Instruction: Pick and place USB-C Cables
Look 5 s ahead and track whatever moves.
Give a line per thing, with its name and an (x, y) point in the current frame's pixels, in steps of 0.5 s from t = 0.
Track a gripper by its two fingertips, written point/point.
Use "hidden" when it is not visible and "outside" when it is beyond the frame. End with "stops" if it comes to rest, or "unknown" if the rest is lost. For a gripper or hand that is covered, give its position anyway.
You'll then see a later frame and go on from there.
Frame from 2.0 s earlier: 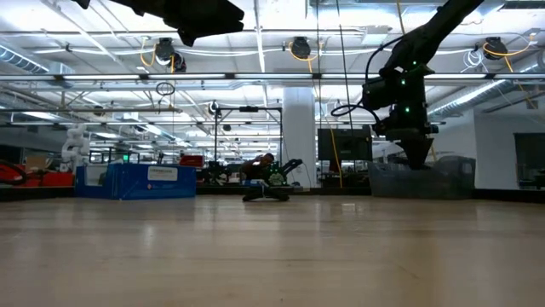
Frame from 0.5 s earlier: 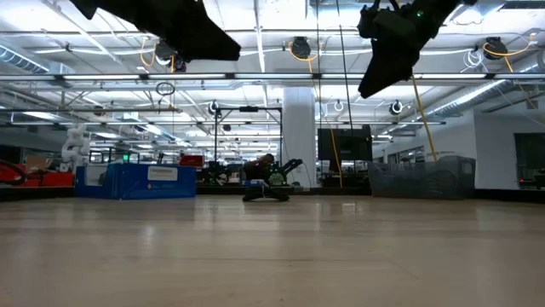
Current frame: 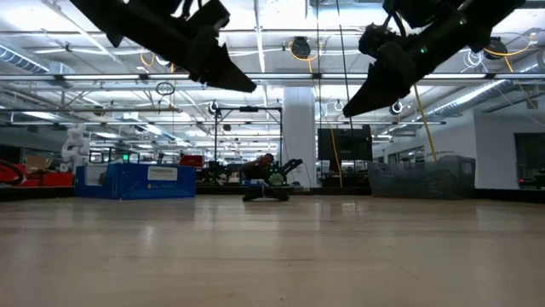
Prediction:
coiled black USB-C cable: (266, 194) (266, 194) (266, 194) (266, 194) (266, 194) (266, 194) (267, 194) (268, 194) (269, 180) (270, 113) (272, 46)
robot's left gripper: (252, 87)/(254, 87) (260, 112)/(262, 114) (258, 84)/(259, 84) (261, 99)/(260, 99) (261, 146)/(257, 148) (260, 170)/(256, 173) (271, 173)/(269, 175) (265, 192)/(264, 196) (269, 195)/(269, 196) (270, 155)/(269, 155) (262, 53)/(262, 52)
robot's right gripper: (347, 110)/(348, 113) (338, 103)/(339, 104) (340, 103)/(340, 104) (347, 113)/(347, 113) (353, 119)/(352, 119) (352, 119)/(351, 118) (352, 119)/(351, 118) (352, 119)/(351, 118) (352, 118)/(351, 118) (352, 118)/(351, 118) (341, 103)/(341, 105)

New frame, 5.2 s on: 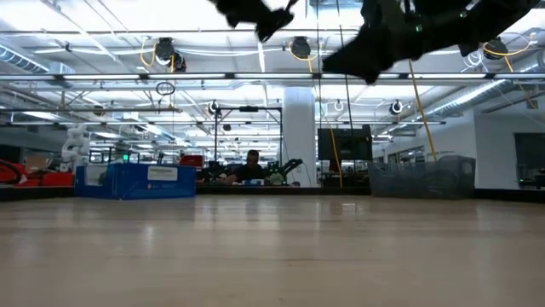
coiled black USB-C cable: (272, 19) hidden hidden (310, 2) (318, 3) (318, 3) (324, 2) (327, 10) (335, 25) (353, 33) (376, 43)
robot's left gripper: (274, 22)/(274, 21) outside outside outside outside outside outside outside outside outside outside
robot's right gripper: (326, 67)/(326, 74) outside outside outside outside outside outside outside (330, 10)/(330, 15) (347, 12)/(347, 15) (370, 36)/(371, 38)

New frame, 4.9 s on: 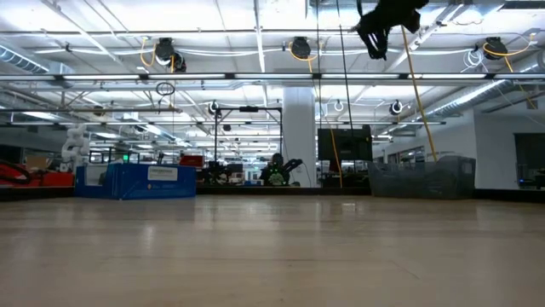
coiled black USB-C cable: (372, 35) (390, 73) (406, 113) (414, 144) (420, 161) (423, 168) stops
robot's left gripper: outside outside outside outside outside outside outside outside outside outside (212, 44)/(211, 44)
robot's right gripper: (365, 28)/(366, 31) (389, 65)/(390, 66) (403, 112)/(405, 112) (414, 150)/(415, 150) (423, 155)/(424, 154) (420, 156)/(428, 153) (401, 122)/(410, 123) (378, 66)/(380, 77) (384, 61)/(382, 62) (391, 80)/(390, 80) (402, 95)/(402, 95)

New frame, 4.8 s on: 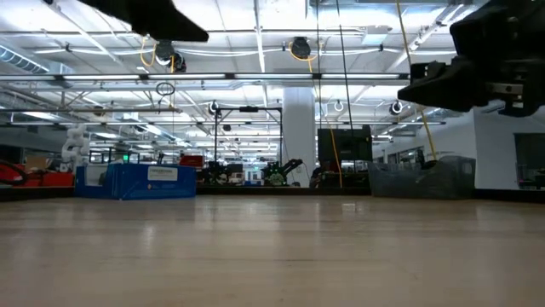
robot's left gripper: (209, 35)/(208, 35) (212, 46)/(212, 46) (208, 55)/(208, 55) (181, 54)/(179, 53) (154, 61)/(154, 61) (144, 57)/(144, 57) (144, 57)/(144, 57) (145, 56)/(144, 56) (144, 54)/(144, 54) (143, 53)/(143, 53) (149, 58)/(149, 58)
robot's right gripper: (399, 91)/(399, 91) (406, 96)/(406, 96) (411, 90)/(411, 90) (417, 87)/(417, 87) (420, 79)/(420, 79) (421, 80)/(421, 80) (429, 77)/(429, 77) (431, 80)/(431, 80) stops

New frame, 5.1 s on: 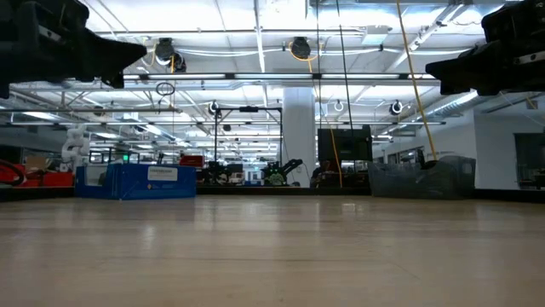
robot's left gripper: (147, 51)/(147, 50) (133, 39)/(133, 38) (126, 52)/(126, 52) (124, 56)/(124, 56) (122, 65)/(122, 65) stops

